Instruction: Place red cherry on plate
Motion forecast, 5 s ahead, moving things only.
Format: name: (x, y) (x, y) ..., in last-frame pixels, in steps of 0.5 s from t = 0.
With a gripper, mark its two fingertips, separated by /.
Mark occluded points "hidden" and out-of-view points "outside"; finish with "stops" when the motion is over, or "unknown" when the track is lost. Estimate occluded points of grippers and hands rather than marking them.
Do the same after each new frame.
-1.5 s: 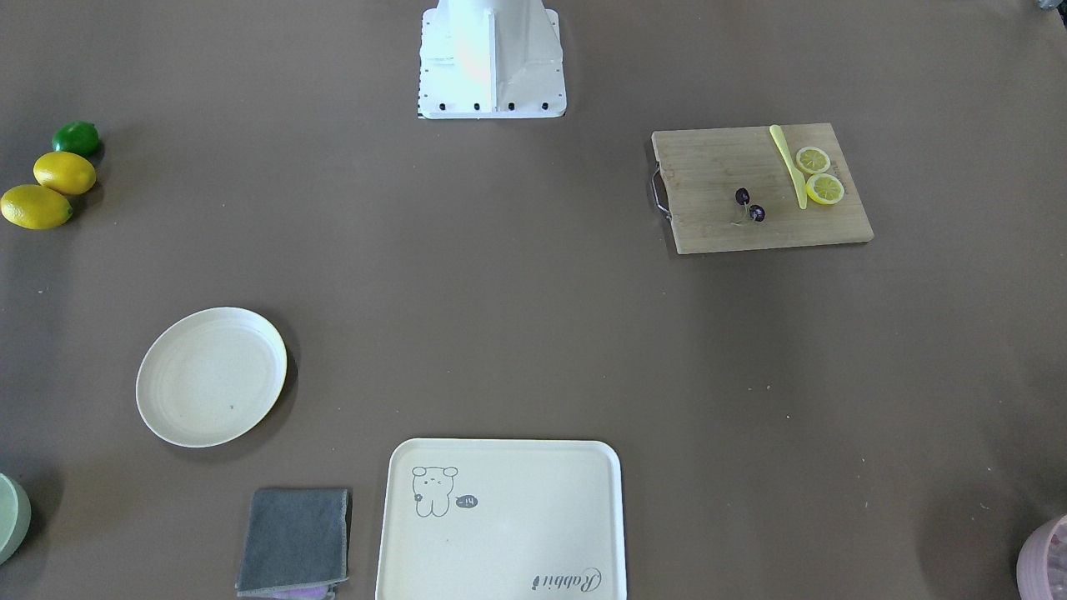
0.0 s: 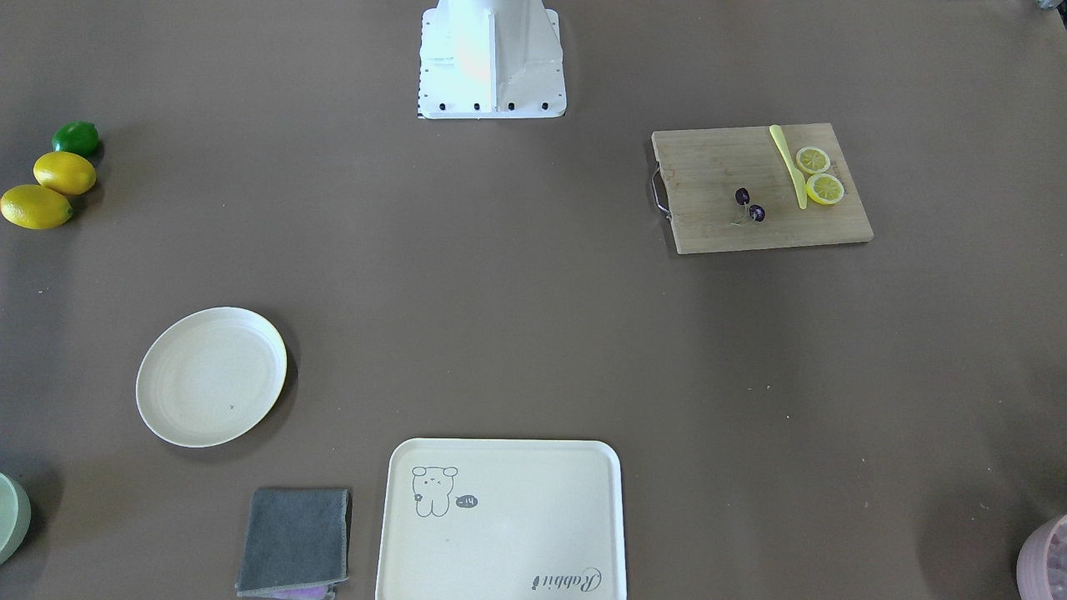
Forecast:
round white plate: (212, 377) (212, 377) (212, 377) (212, 377) (212, 377) (212, 377) (212, 377) (217, 372) (242, 362) (293, 354) (344, 345)
robot's left gripper: outside outside outside outside outside/(1042, 269) outside/(1012, 276) stops
robot's right gripper: outside outside outside outside outside (99, 352)/(37, 364) (176, 354)/(118, 367) (173, 365)/(151, 369) (165, 374)/(162, 374) (175, 373)/(173, 373) (269, 350)/(267, 350)

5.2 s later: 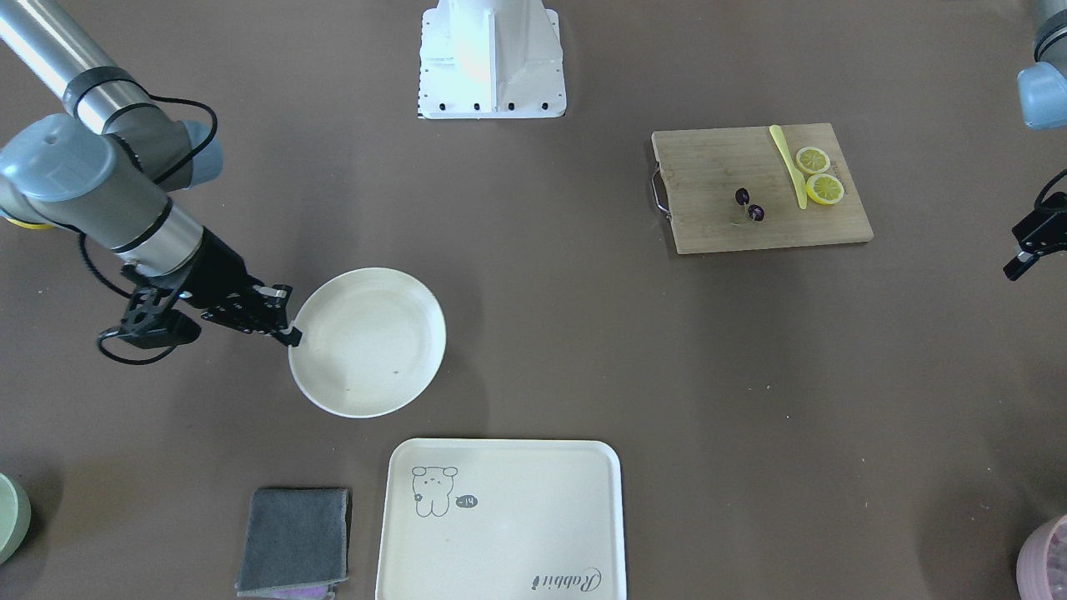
round white plate: (367, 342) (491, 296) (504, 290) stops
robot's left gripper: outside/(1012, 277) outside/(1016, 277) outside/(1016, 278) outside/(1010, 282) (973, 303)/(910, 281) (843, 258)/(786, 247) (806, 222)/(753, 220) (783, 212)/(735, 211) (775, 214)/(738, 213) (766, 217)/(746, 216) (757, 214)/(752, 214)
robot's right gripper: (338, 329)/(336, 330) (436, 295)/(434, 296) (442, 288)/(440, 288) (443, 285)/(425, 288) (409, 292)/(354, 298) (335, 330)/(273, 337) (320, 335)/(258, 342) stops

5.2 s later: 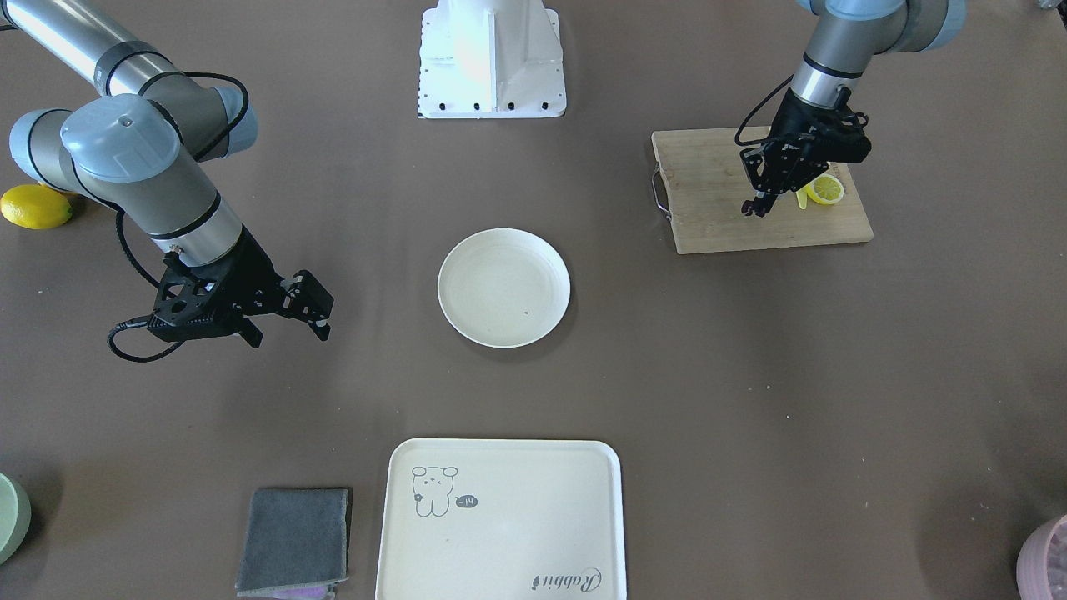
pair of dark red cherries: (752, 208) (679, 227) (592, 246) (504, 266) (505, 277) stops
robot's left gripper: (761, 212)/(757, 212) (685, 231)/(680, 231) (540, 233)/(535, 233) (505, 268)/(498, 268) (540, 273)/(501, 274) (642, 287)/(575, 280) (838, 329)/(758, 315) (1034, 332)/(943, 327) outside/(1047, 304) outside outside
robot's right gripper: (324, 335)/(262, 342) (322, 336)/(260, 343) (317, 340)/(255, 346) (313, 342)/(251, 348) (301, 347)/(238, 353) (176, 359)/(107, 363) outside outside outside outside outside

